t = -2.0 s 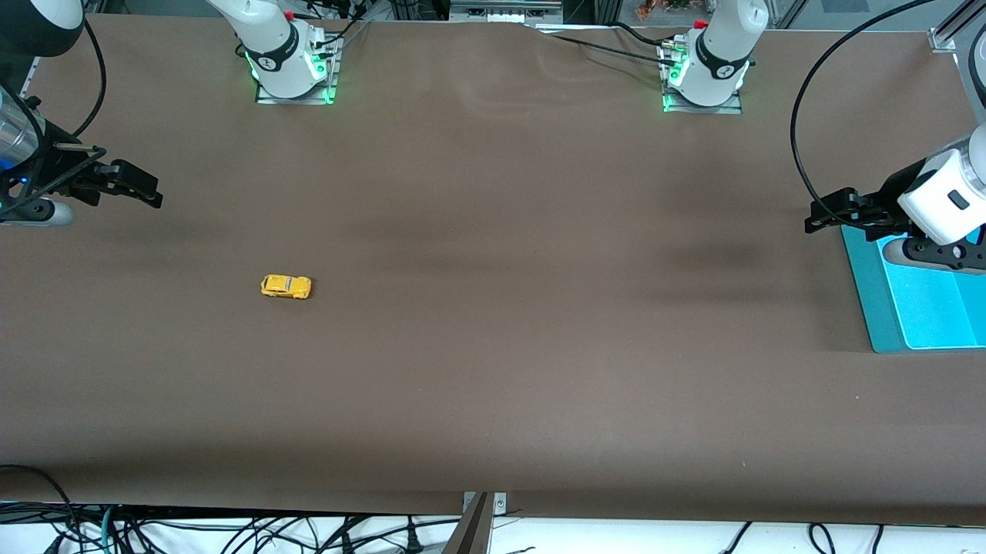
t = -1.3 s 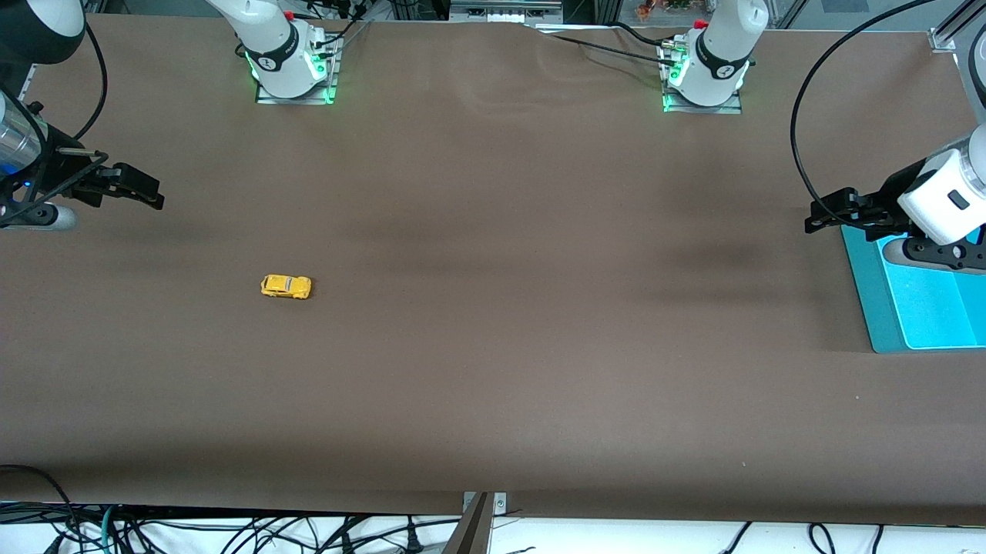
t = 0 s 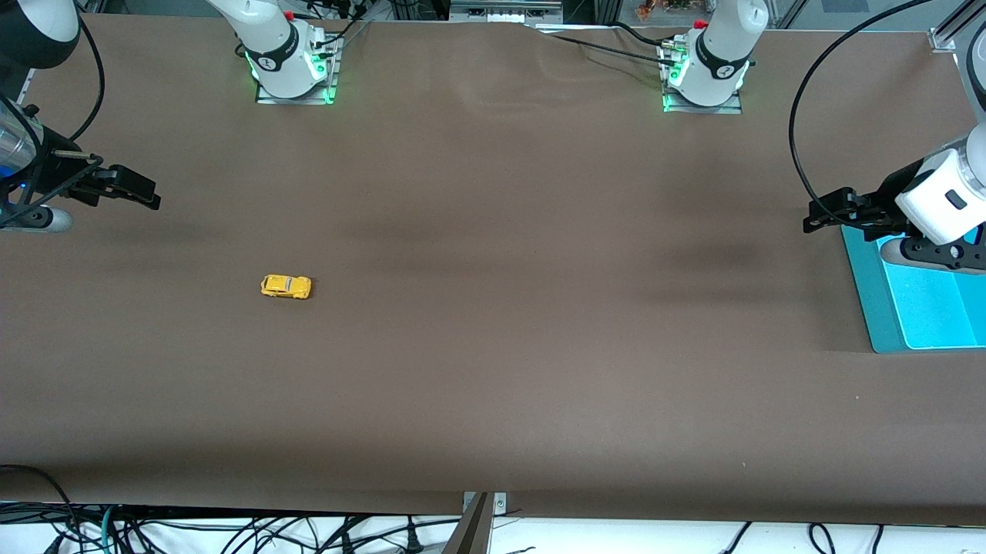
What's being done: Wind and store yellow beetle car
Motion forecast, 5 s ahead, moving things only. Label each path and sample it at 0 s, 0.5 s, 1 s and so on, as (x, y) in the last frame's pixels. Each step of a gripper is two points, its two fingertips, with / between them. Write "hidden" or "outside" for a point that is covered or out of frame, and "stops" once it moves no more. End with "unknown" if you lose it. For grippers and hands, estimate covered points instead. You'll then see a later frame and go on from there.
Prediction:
yellow beetle toy car: (287, 286) (287, 286) (287, 286) (287, 286) (287, 286) (287, 286) (287, 286) (287, 286) (287, 286) (287, 286) (264, 286)
robot's right gripper: (99, 200)/(154, 204) (99, 200)/(154, 204) (99, 201)/(155, 204) (103, 203)/(159, 206) (109, 208)/(164, 209) (152, 241)/(198, 216) (212, 294)/(234, 253) (267, 299)/(276, 260) (277, 303)/(283, 271) (281, 297)/(284, 279) (276, 297)/(277, 279)

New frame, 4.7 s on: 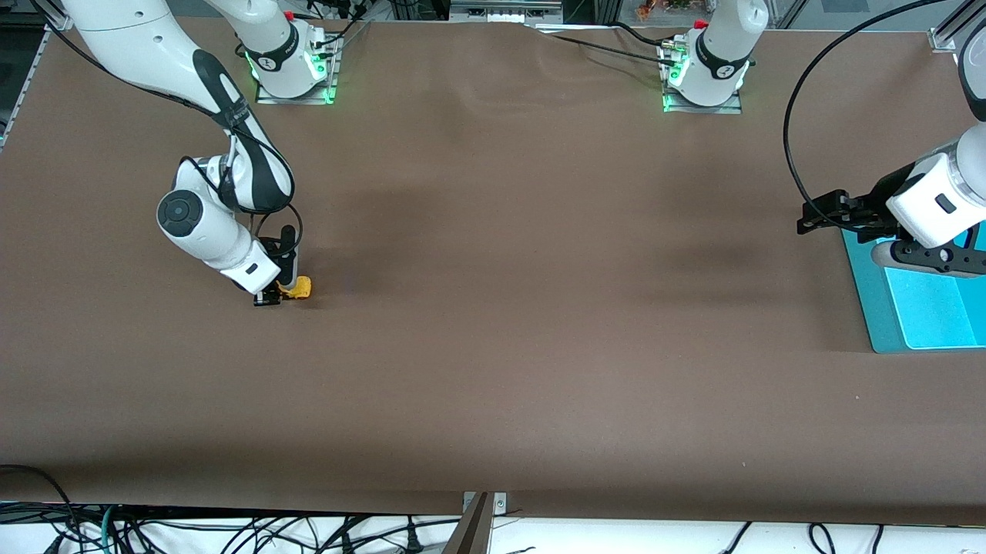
yellow beetle toy car: (287, 286) (246, 286) (205, 286) (180, 284) (169, 282) (174, 274) (329, 284) (523, 298) (744, 308) (834, 309) (832, 309)
robot's left gripper: (801, 227)/(854, 236) (801, 227)/(853, 236) (800, 227)/(853, 236) (800, 227)/(853, 236) (800, 227)/(853, 236) (800, 227)/(853, 237) (800, 227)/(852, 237) (800, 227)/(852, 237) (797, 224)/(847, 245) (796, 228)/(828, 266) (817, 257)/(831, 300)
robot's right gripper: (282, 297)/(284, 279) (251, 298)/(252, 280) (196, 297)/(198, 279) (171, 293)/(174, 275) (165, 292)/(168, 274) (168, 283)/(171, 257) (163, 291)/(165, 251) (164, 299)/(177, 256) (154, 309)/(182, 268) (139, 295)/(183, 263) (97, 262)/(154, 244)

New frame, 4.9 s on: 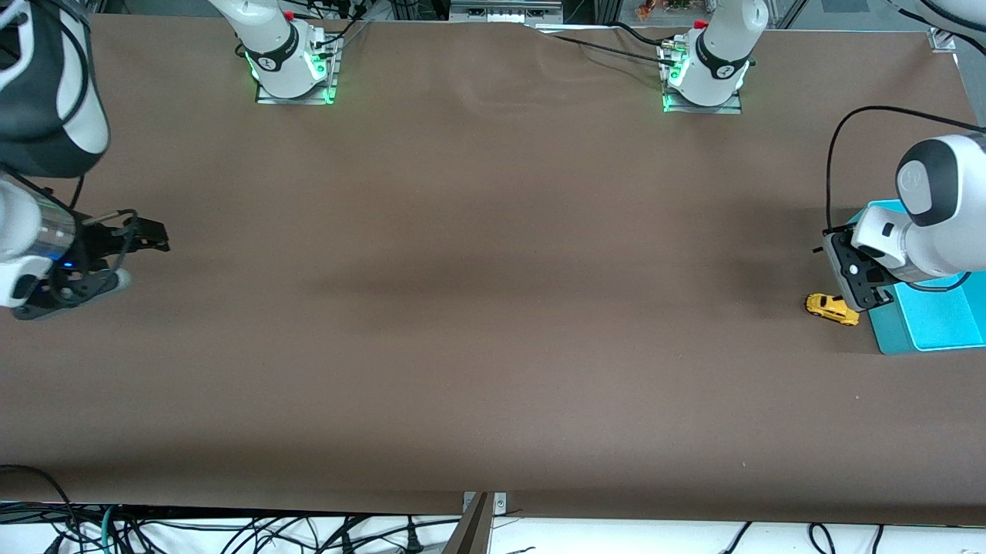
yellow beetle toy car: (832, 309) (832, 309) (832, 308) (833, 307) (835, 305) (877, 287) (932, 263) (937, 256) (923, 269) stops
robot's left gripper: (812, 251)/(830, 294) (833, 272)/(836, 312) (825, 284)/(822, 320) (826, 286)/(827, 321) (824, 297)/(825, 315) (852, 287)/(853, 307) (921, 260)/(924, 280) (926, 251)/(930, 270) (898, 265)/(902, 283) (908, 260)/(915, 292) (920, 253)/(934, 292)
robot's right gripper: (109, 265)/(163, 246) (80, 214)/(139, 208) (21, 187)/(82, 189) (44, 191)/(104, 190) stops

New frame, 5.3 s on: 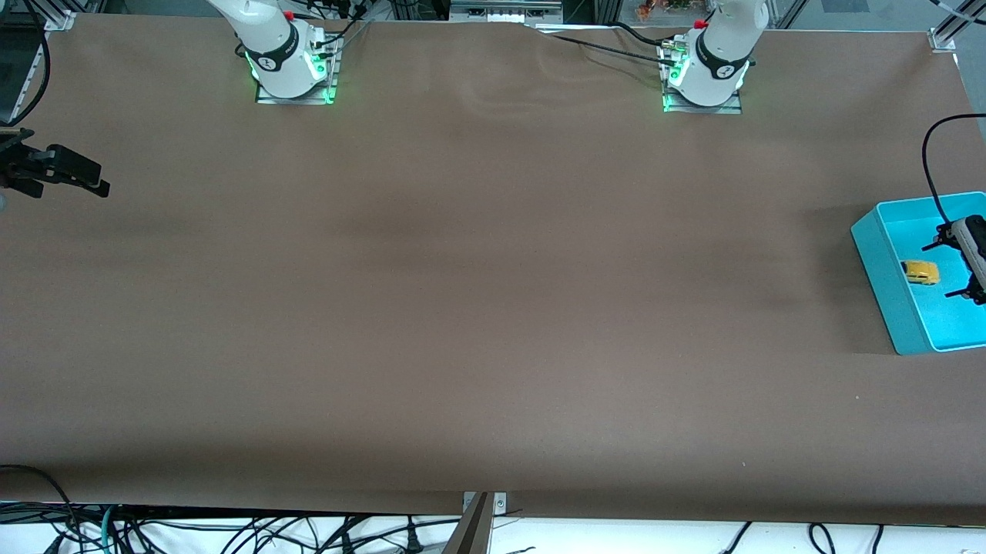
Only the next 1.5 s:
robot's left gripper: (918, 254)/(938, 295) (903, 254)/(940, 294) (881, 265)/(932, 296) (853, 260)/(907, 275)

